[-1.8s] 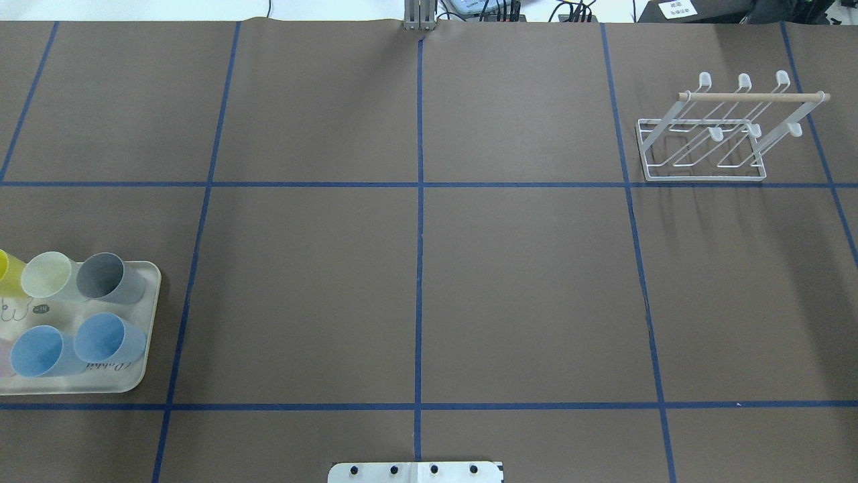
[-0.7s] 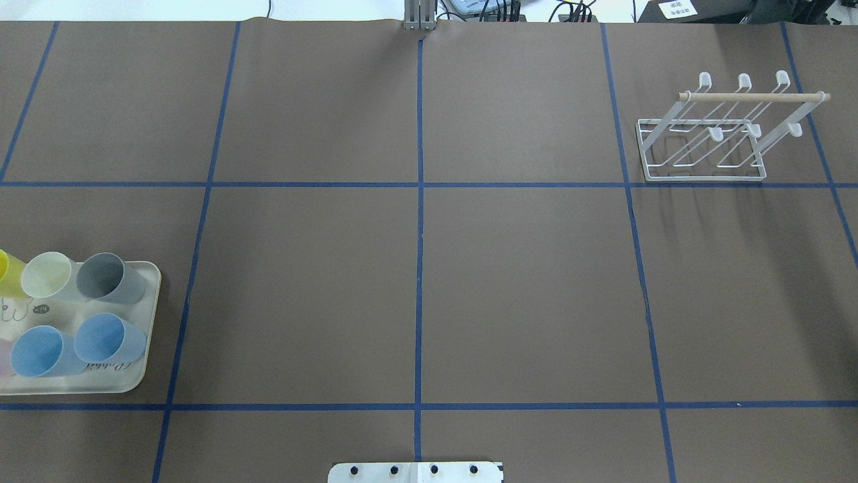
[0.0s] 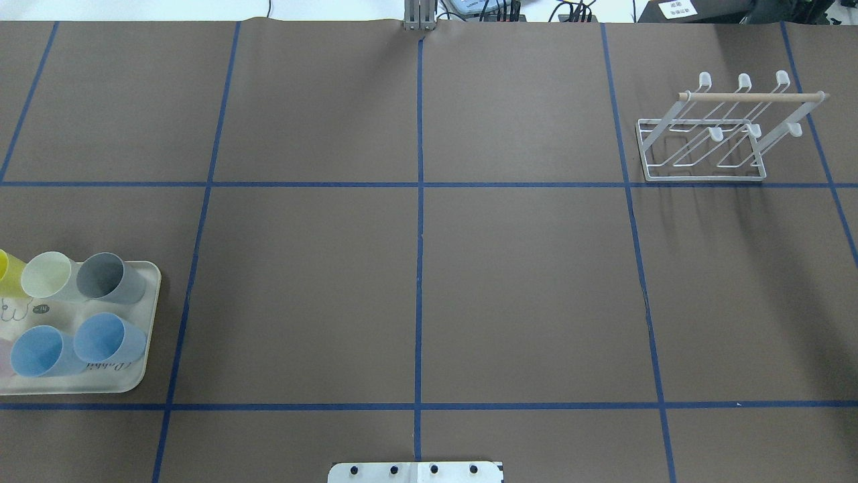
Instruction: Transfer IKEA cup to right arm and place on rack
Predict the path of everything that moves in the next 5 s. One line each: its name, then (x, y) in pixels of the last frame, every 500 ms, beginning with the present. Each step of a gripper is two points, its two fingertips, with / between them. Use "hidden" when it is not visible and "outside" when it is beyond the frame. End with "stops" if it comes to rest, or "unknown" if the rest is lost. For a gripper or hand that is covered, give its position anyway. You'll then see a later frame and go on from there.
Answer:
yellow cup: (7, 274) (7, 274) (7, 274) (7, 274) (7, 274) (7, 274) (7, 274) (7, 274) (6, 273) (5, 271) (3, 257)
robot's right gripper: outside outside (849, 203)/outside (775, 232)/(826, 221) (758, 241)/(809, 229) (757, 241)/(808, 229) (758, 241)/(809, 229) (758, 240)/(809, 228) (758, 239)/(809, 227) (755, 236)/(806, 224) (739, 212)/(790, 199)

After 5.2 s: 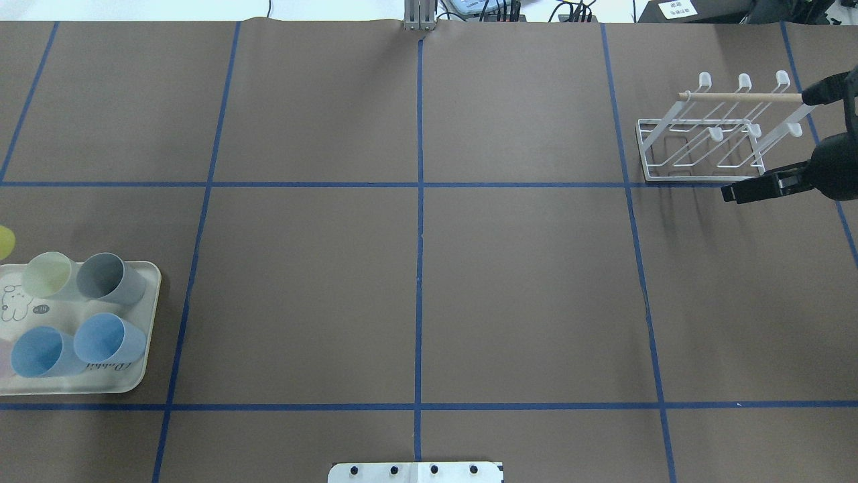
yellow cup: (1, 241) (9, 152) (38, 82) (89, 69) (179, 87) (294, 112) (340, 130) (352, 145) (359, 164) (364, 173) (367, 174)
robot's left gripper: outside outside outside (35, 74)/(36, 73) (127, 95)/(127, 94) (248, 122)/(249, 121) (301, 140)/(302, 139) (312, 156)/(313, 155) (321, 174)/(322, 173) (327, 183)/(328, 182) (330, 182)/(331, 181)
robot's right gripper: (724, 193)/(775, 178) (678, 151)/(722, 129) (604, 118)/(642, 92) (556, 124)/(592, 92) (465, 170)/(501, 128) (392, 202)/(432, 155) (368, 216)/(408, 164) (364, 218)/(405, 163) (365, 214)/(404, 157) stops

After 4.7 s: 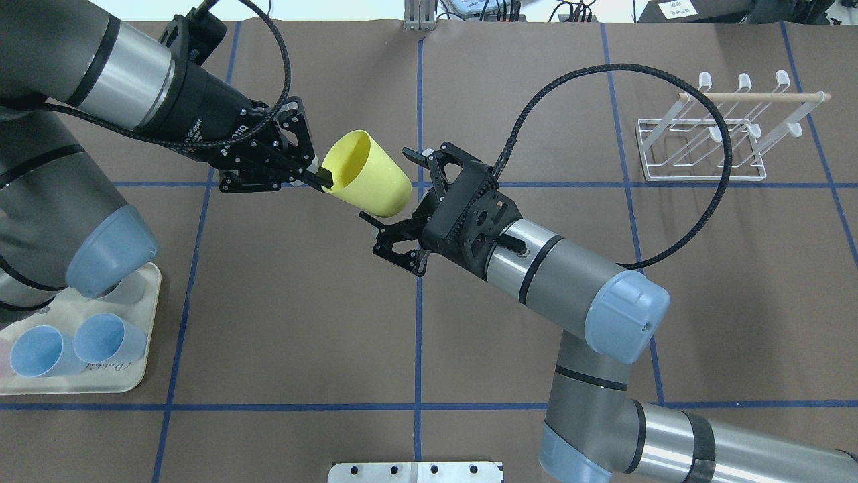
yellow cup: (366, 173) (367, 174) (367, 174) (367, 173) (369, 169) (380, 153) (434, 101) (546, 63) (660, 39) (767, 21) (820, 12)
robot's left gripper: (329, 182)/(330, 182) (331, 182)/(332, 182) (332, 182)/(333, 181) (333, 180)/(334, 179) (314, 181)/(339, 160) (243, 152)/(290, 108) (121, 133)/(165, 104) outside/(4, 123) outside outside outside
robot's right gripper: (364, 213)/(403, 155) (362, 213)/(400, 156) (361, 209)/(394, 160) (359, 205)/(388, 162) (361, 206)/(389, 164) (371, 187)/(401, 147) (431, 136)/(463, 99) (551, 97)/(579, 56) (687, 69)/(707, 21) (802, 32)/outside (856, 18)/outside

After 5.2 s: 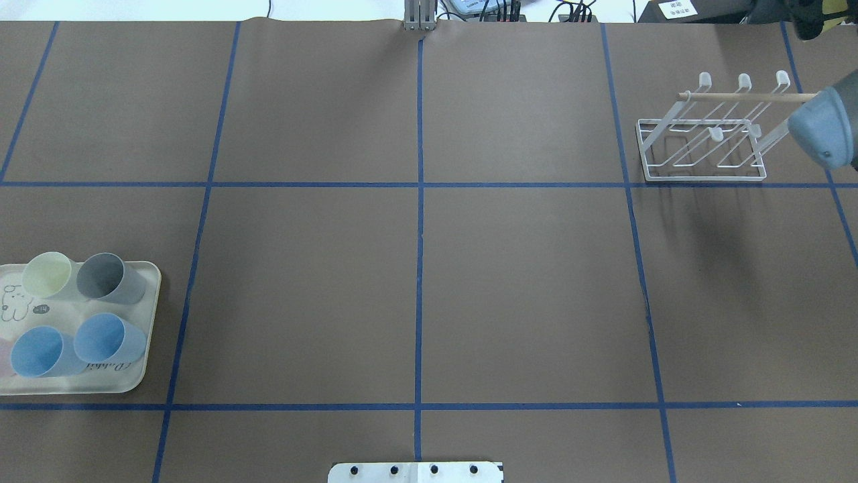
yellow cup: (827, 11) (770, 32) (751, 55) (742, 67) (736, 77) (734, 84) (731, 89) stops
robot's right gripper: (849, 18)/outside (815, 34)/outside (798, 54)/(781, 19) (790, 66)/(772, 32) (785, 74)/(767, 41) (779, 81)/(760, 49) (774, 81)/(755, 50) (771, 82)/(751, 48) (763, 73)/(742, 36) (746, 55)/(734, 4) (698, 67)/(719, 9)

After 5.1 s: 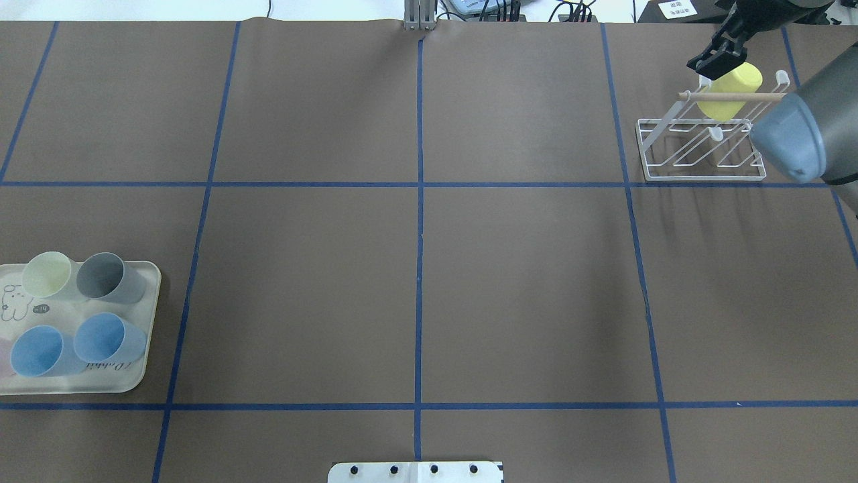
white cup: (52, 276) (52, 276) (52, 276) (52, 276) (52, 276) (52, 276) (52, 276) (52, 276) (50, 275) (18, 241) (30, 164)
robot's left gripper: outside outside outside outside/(37, 250) (1, 249)/(46, 252) (1, 257)/(43, 261) (17, 269)/(42, 271) (25, 272)/(39, 274) (29, 273)/(31, 273) outside outside
robot's right gripper: (690, 66)/(717, 10) (635, 89)/(682, 53) (616, 124)/(663, 93) (614, 125)/(662, 94) (613, 125)/(661, 94) (612, 126)/(660, 95) (610, 128)/(658, 97) (609, 130)/(656, 99) (607, 132)/(654, 101) (596, 121)/(642, 88) (563, 102)/(604, 66)

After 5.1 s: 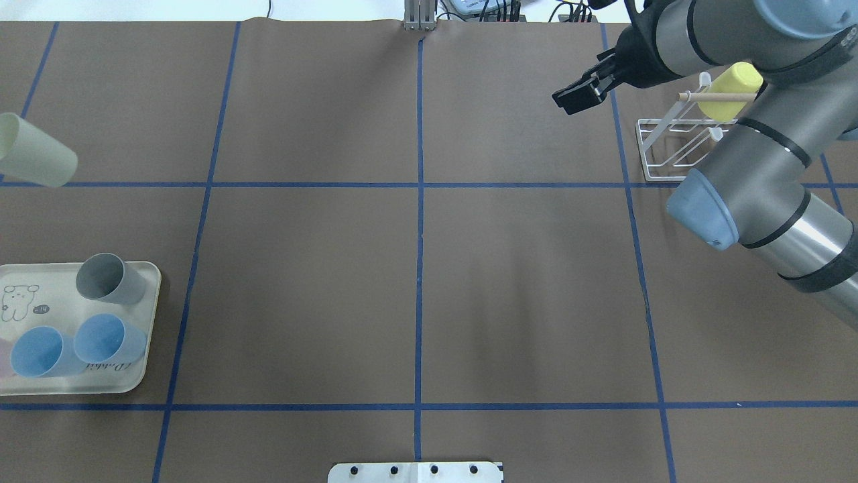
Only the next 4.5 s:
white cup: (32, 150) (82, 81) (160, 73) (221, 87) (264, 107) (300, 130) (317, 148) (322, 154) (327, 154) (330, 156)
robot's left gripper: outside (33, 89)/(34, 89) (119, 82)/(120, 81) (178, 97)/(179, 96) (219, 105)/(220, 104) (261, 136)/(262, 135) (280, 153)/(281, 152) (284, 158)/(286, 157) (289, 158)/(290, 157) (292, 159)/(293, 158)
robot's right gripper: (557, 101)/(597, 65) (497, 112)/(534, 73) (434, 141)/(470, 96) (384, 179)/(414, 126) (353, 209)/(381, 151) (339, 209)/(369, 150) (333, 207)/(365, 148) (329, 206)/(361, 146) (327, 202)/(357, 147) (325, 198)/(354, 145)

